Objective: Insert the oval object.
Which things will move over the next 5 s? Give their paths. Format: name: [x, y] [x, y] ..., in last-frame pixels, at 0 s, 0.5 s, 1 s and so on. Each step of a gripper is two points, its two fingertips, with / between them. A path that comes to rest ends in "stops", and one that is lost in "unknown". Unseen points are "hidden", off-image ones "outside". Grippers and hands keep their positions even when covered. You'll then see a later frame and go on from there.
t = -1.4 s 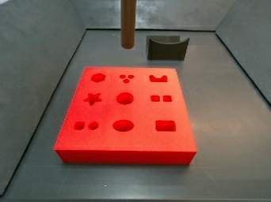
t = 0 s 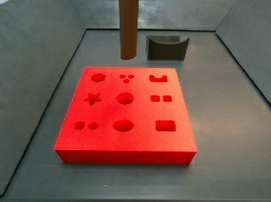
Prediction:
brown oval peg: [129, 12] [128, 9] [127, 8] [129, 14] [140, 29] [146, 47] [143, 60] [132, 71] [125, 83] [123, 88] [120, 91]
robot gripper: outside outside outside [127, 3]/[132, 0] [136, 15]/[142, 9] [143, 35]/[148, 26] [140, 50]/[145, 40] [128, 64]/[134, 54] [119, 77]/[127, 67] [116, 81]/[124, 71] [113, 84]/[121, 74]

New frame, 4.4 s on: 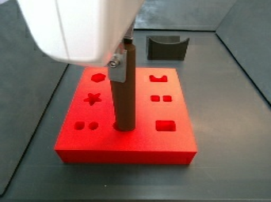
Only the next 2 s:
brown oval peg: [123, 87] [120, 89] [119, 97] [118, 105] [119, 110]
robot gripper: [117, 81]/[125, 70] [113, 82]/[121, 72] [112, 93]/[120, 82] [113, 103]/[120, 91] [114, 110]/[122, 98]

